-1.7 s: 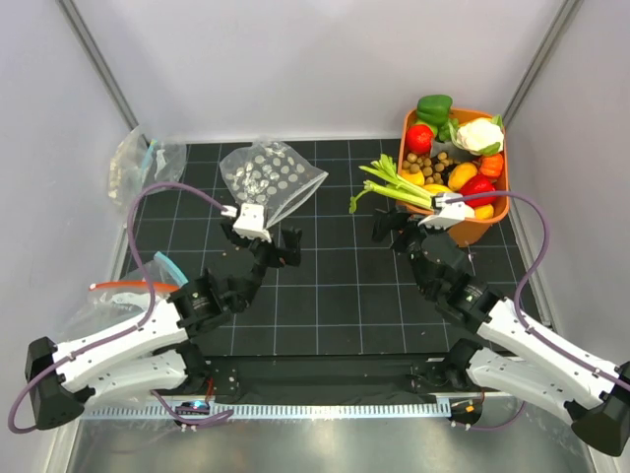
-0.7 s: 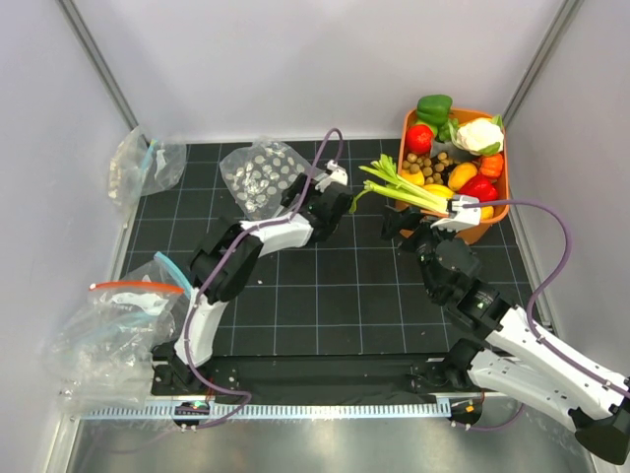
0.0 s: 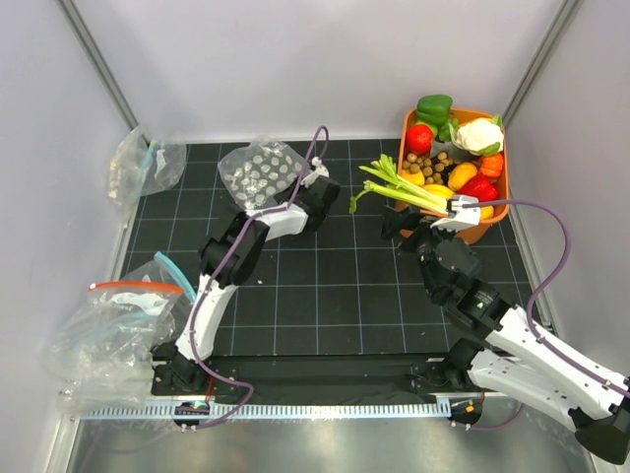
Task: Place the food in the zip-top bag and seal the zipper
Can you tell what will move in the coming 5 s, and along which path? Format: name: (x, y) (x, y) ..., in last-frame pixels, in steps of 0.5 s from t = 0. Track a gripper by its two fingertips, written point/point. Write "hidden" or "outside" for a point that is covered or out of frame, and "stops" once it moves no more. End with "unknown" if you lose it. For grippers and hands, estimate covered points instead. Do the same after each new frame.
clear polka-dot zip-top bag: (265, 177) (302, 188) (305, 196) (299, 198) (298, 201) (297, 200) (297, 200) (307, 205) (318, 206) (319, 218) (335, 229)
celery bunch: (411, 192) (411, 192) (411, 192) (411, 192) (413, 192) (427, 189) (434, 184) (413, 193) (388, 236) (381, 243) (394, 237)
robot's left gripper: (277, 196)/(277, 196) (294, 194)/(294, 194) (279, 215)/(279, 215) (270, 216)/(270, 216) (266, 210)/(266, 210) (265, 209)/(265, 209) (266, 210)/(266, 210) (279, 212)/(279, 212) (301, 220)/(301, 220) (312, 229)/(312, 229) (337, 240)/(337, 240)
robot's right gripper: (386, 208)/(420, 214) (383, 209)/(418, 215) (384, 210)/(419, 217) (377, 215)/(415, 216) (375, 208)/(407, 194) (398, 186)/(414, 181) (431, 168)/(435, 169) (395, 190)/(398, 188) (365, 231)/(367, 227) (356, 242)/(358, 238) (377, 229)/(379, 226)

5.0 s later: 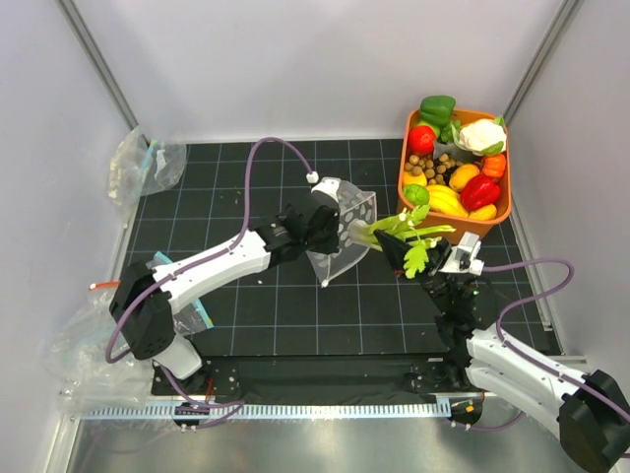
clear polka-dot zip-top bag: (337, 230) (352, 235) (356, 247) (341, 257) (329, 262) (307, 259) (285, 255) (271, 251) (265, 254) (257, 261) (254, 260)
celery bunch: (396, 236) (382, 236) (366, 236) (362, 243) (358, 247) (338, 250) (320, 253) (309, 253) (301, 251) (294, 250) (291, 257)
robot's left gripper: (337, 241)/(337, 241) (352, 250)/(352, 250) (360, 254)/(360, 254) (356, 247)/(356, 247) (355, 251)/(355, 251) (324, 229)/(324, 229) (313, 234)/(313, 234) (300, 230)/(300, 230) (295, 255)/(295, 255) (289, 263)/(289, 263) (287, 261)/(287, 261)
robot's right gripper: (378, 229)/(380, 225) (367, 230)/(370, 227) (361, 224)/(364, 221) (353, 232)/(370, 217) (358, 221)/(370, 213) (354, 227)/(365, 222) (332, 244)/(349, 232) (333, 261)/(349, 250) (334, 267)/(351, 252) (330, 262)/(340, 252) (322, 279)/(322, 279)

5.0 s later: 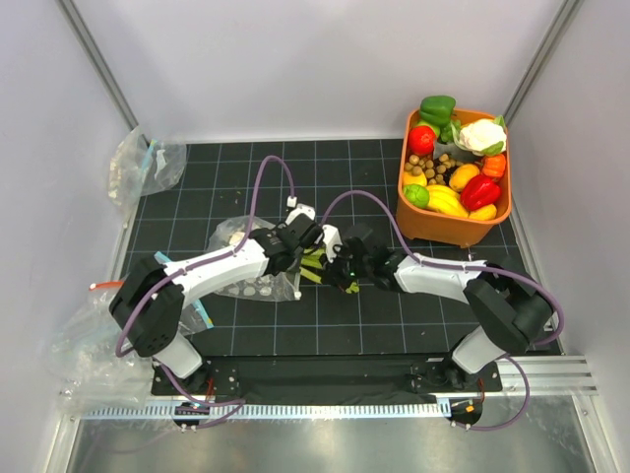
clear polka-dot zip-top bag: (254, 260) (255, 262) (256, 263) (257, 265) (256, 264) (255, 263) (259, 265) (264, 263) (267, 259) (271, 254) (273, 259)
celery bunch: (290, 257) (291, 260) (292, 262) (292, 264) (292, 264) (292, 264) (292, 266) (292, 263) (291, 257) (303, 249) (301, 252)
robot's left gripper: (285, 260)/(285, 260) (286, 260)/(286, 260) (288, 271)/(288, 271) (289, 273)/(289, 273) (288, 271)/(288, 271) (288, 271)/(288, 271) (291, 271)/(291, 271) (285, 267)/(285, 267) (292, 267)/(292, 267) (290, 266)/(290, 266) (297, 267)/(297, 267)
robot's right gripper: (322, 281)/(322, 281) (323, 287)/(330, 275) (325, 278)/(339, 258) (318, 288)/(333, 262) (317, 293)/(331, 268) (319, 282)/(323, 276) (316, 290)/(320, 285) (311, 281)/(315, 277) (308, 275)/(312, 272) (318, 264)/(322, 260) (314, 266)/(319, 262)

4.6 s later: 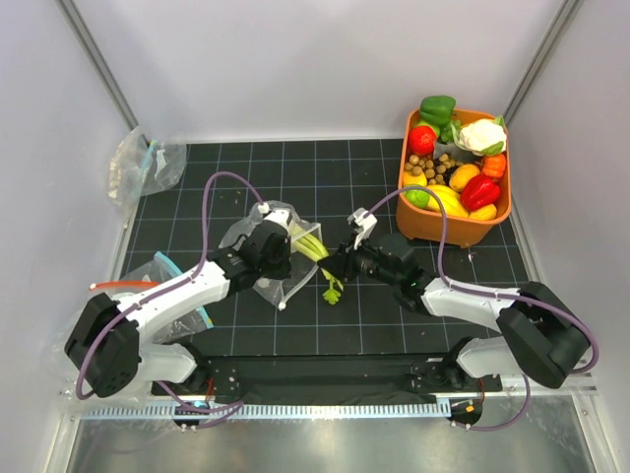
clear polka-dot zip-top bag: (272, 252) (273, 262) (275, 271) (269, 259) (271, 251) (275, 252) (282, 250) (285, 241) (292, 216) (310, 217) (314, 210)
celery bunch: (307, 246) (298, 254) (289, 262) (277, 257) (288, 251) (289, 252) (292, 247) (295, 240) (304, 224) (319, 227) (324, 219)
robot's left gripper: (290, 267)/(290, 267) (303, 272)/(303, 272) (314, 282)/(314, 282) (309, 275)/(310, 275) (292, 265)/(310, 271) (277, 239)/(302, 242) (296, 228)/(301, 229) (311, 229)/(311, 229) (329, 242)/(329, 242) (342, 248)/(342, 248) (342, 249)/(342, 249)
robot's right gripper: (319, 262)/(324, 258) (309, 269)/(313, 265) (309, 271)/(313, 268) (302, 268)/(306, 266) (301, 267)/(306, 265) (302, 266)/(306, 264) (302, 265)/(307, 262) (305, 258)/(309, 255) (310, 259)/(314, 257) (319, 259)/(323, 257) (325, 255)/(330, 252)

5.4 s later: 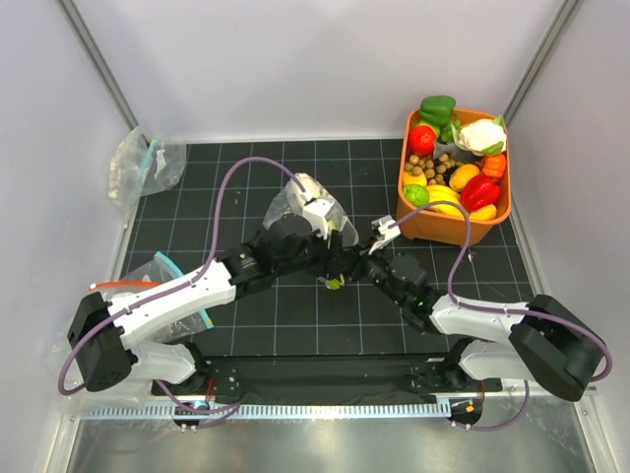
clear polka-dot zip-top bag: (312, 223) (332, 216) (339, 209) (340, 207) (341, 209) (342, 210) (343, 211) (348, 214) (354, 220) (357, 221) (354, 230)
celery bunch: (324, 226) (341, 225) (348, 218) (350, 217) (350, 219) (351, 221) (352, 222) (356, 222) (361, 224) (364, 224) (362, 233)
robot's left gripper: (334, 255)/(349, 262) (314, 252)/(342, 266) (302, 256)/(331, 267) (307, 260)/(334, 272) (321, 258)/(341, 268) (322, 254)/(343, 264) (335, 254)/(343, 258) (347, 259)/(347, 259) (349, 268)/(349, 268) (353, 272)/(353, 272) (357, 278)/(357, 278)
robot's right gripper: (331, 251)/(336, 248) (342, 244)/(347, 243) (348, 239)/(354, 238) (349, 239)/(355, 238) (349, 239)/(355, 238) (349, 240)/(355, 239) (349, 240)/(355, 239) (352, 237)/(358, 237) (360, 237)/(366, 235) stops

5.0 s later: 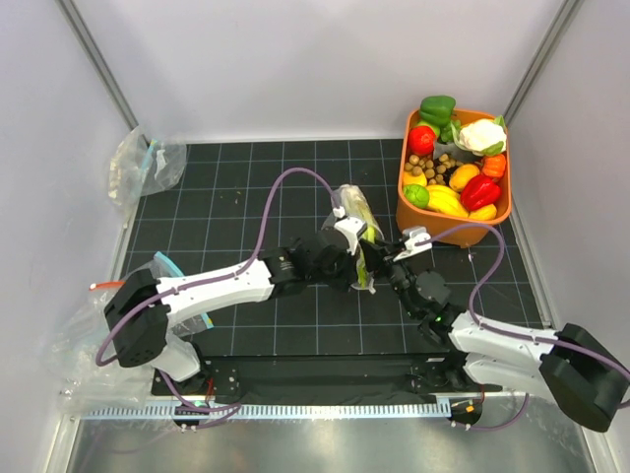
clear polka-dot zip-top bag: (353, 231) (343, 233) (317, 234) (313, 238) (313, 241) (309, 238) (307, 238) (305, 240) (304, 245) (302, 255) (296, 262)
celery bunch: (362, 234) (348, 234) (322, 238) (319, 241) (321, 242) (320, 240) (320, 242) (320, 246) (318, 249) (313, 257) (305, 261)
robot's left gripper: (358, 277)/(358, 277) (358, 265)/(358, 265) (340, 252)/(340, 252) (334, 255)/(334, 255) (336, 256)/(336, 256) (340, 254)/(340, 254) (338, 257)/(338, 257) (335, 271)/(335, 271) (332, 272)/(332, 272) (338, 280)/(338, 280) (340, 289)/(340, 289)
robot's right gripper: (363, 239)/(370, 237) (348, 247)/(354, 245) (324, 250)/(329, 249) (315, 253)/(331, 251) (323, 253)/(345, 250) (333, 253)/(351, 251) (333, 261)/(353, 260) (334, 268)/(352, 267) (339, 266)/(347, 265) (343, 270)/(343, 270) (330, 272)/(330, 272)

